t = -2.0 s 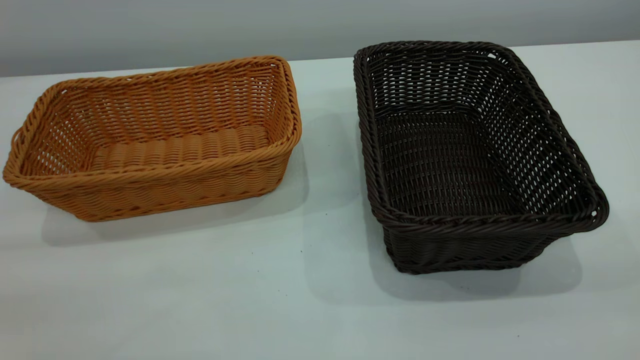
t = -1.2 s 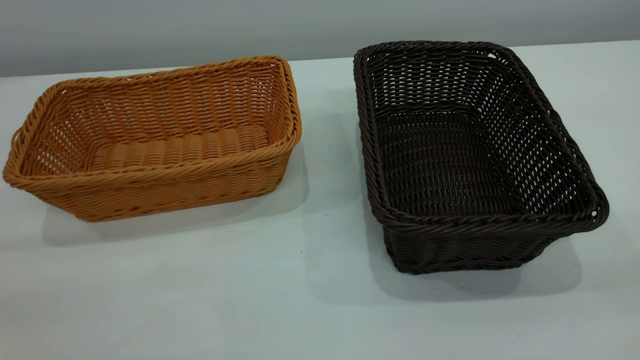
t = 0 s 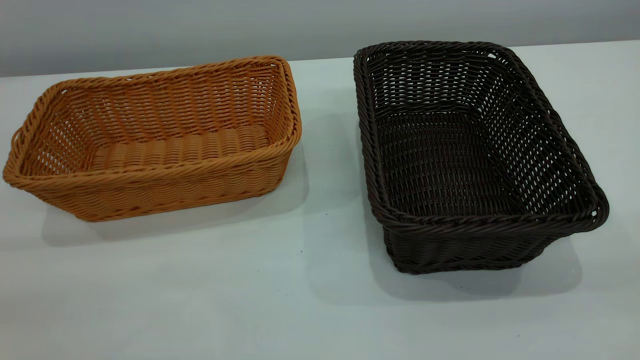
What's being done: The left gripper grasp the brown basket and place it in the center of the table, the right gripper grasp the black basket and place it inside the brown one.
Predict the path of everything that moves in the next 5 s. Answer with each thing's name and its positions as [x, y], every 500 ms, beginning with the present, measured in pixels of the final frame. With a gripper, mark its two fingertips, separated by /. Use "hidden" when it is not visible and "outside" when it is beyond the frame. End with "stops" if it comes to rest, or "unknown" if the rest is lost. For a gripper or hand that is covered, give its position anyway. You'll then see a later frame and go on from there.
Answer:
robot's left gripper: outside outside outside outside outside/[5, 40] [16, 56]/[56, 73] [18, 52]/[58, 70] [18, 51]/[58, 69] [19, 59]/[58, 76] stops
robot's right gripper: outside outside outside outside outside [571, 39]/[595, 107] [460, 153]/[486, 213] [452, 197]/[474, 253] [433, 212]/[455, 261] [449, 233]/[469, 278] [456, 238]/[468, 264]

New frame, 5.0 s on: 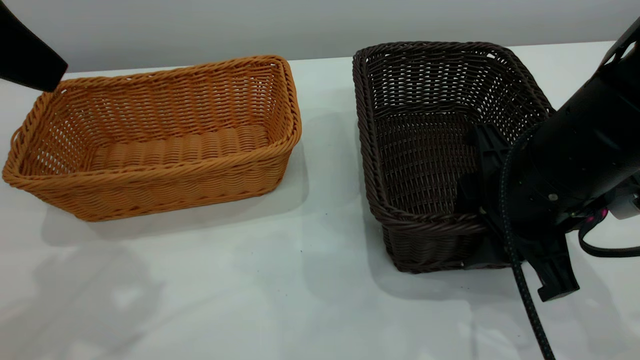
brown wicker basket: [158, 139] [158, 139] [158, 139] [158, 139] [153, 141] [158, 153] [221, 173] [295, 185] [317, 191] [320, 195] [322, 198]
black wicker basket: [469, 156] [468, 156] [464, 156] [457, 158] [459, 148] [475, 111] [513, 61] [538, 45] [538, 32] [529, 21] [522, 13]
robot's left gripper: [20, 63]/[57, 80] [41, 82]/[71, 111] [91, 140]/[107, 181] [115, 152]/[128, 196] [133, 178]/[140, 202] [139, 208]/[139, 216] [204, 246]/[202, 256] [286, 255]/[285, 266] [301, 247]/[301, 258] [298, 260]/[297, 272] [301, 221]/[302, 278]
robot's right gripper: [456, 238]/[468, 264] [456, 236]/[467, 262] [452, 239]/[466, 265] [452, 239]/[467, 264] [459, 230]/[475, 255] [477, 177]/[491, 202] [526, 120]/[541, 145] [553, 107]/[568, 132] [537, 75]/[552, 100] stops

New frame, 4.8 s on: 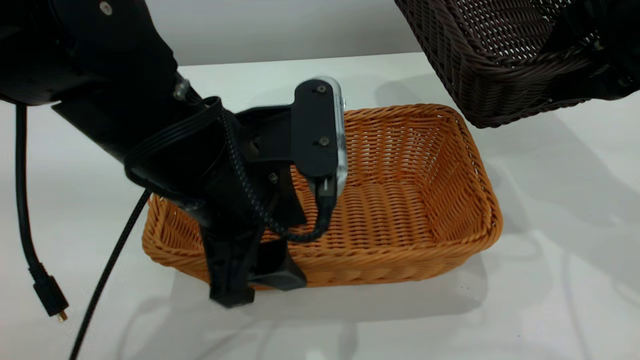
black wicker basket: [522, 14] [523, 10] [479, 1] [365, 0] [334, 53] [298, 109] [296, 115] [303, 119] [306, 138] [309, 155] [312, 161]
robot's left gripper: [300, 240]/[298, 284] [300, 202]/[305, 263] [288, 44]/[307, 110] outside outside outside outside outside stops
robot's right gripper: [537, 72]/[552, 98] [537, 69]/[551, 94] [511, 57]/[528, 82] [472, 14]/[495, 34] [510, 57]/[534, 69] [438, 117]/[460, 122] [420, 115]/[443, 121] [431, 120]/[454, 124] [429, 136]/[453, 140] [426, 154]/[449, 158] [429, 159]/[452, 162]

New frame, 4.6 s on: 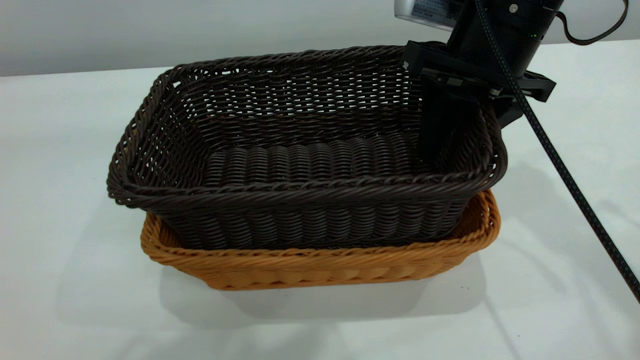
black wicker basket: [310, 158] [312, 162] [314, 167] [318, 171] [309, 164] stops
robot's right gripper: [426, 154]/[449, 158] [429, 159]/[453, 162] [409, 160]/[460, 166] [428, 169]/[478, 172] [420, 100]/[472, 103] [430, 83]/[482, 83] outside outside outside outside outside

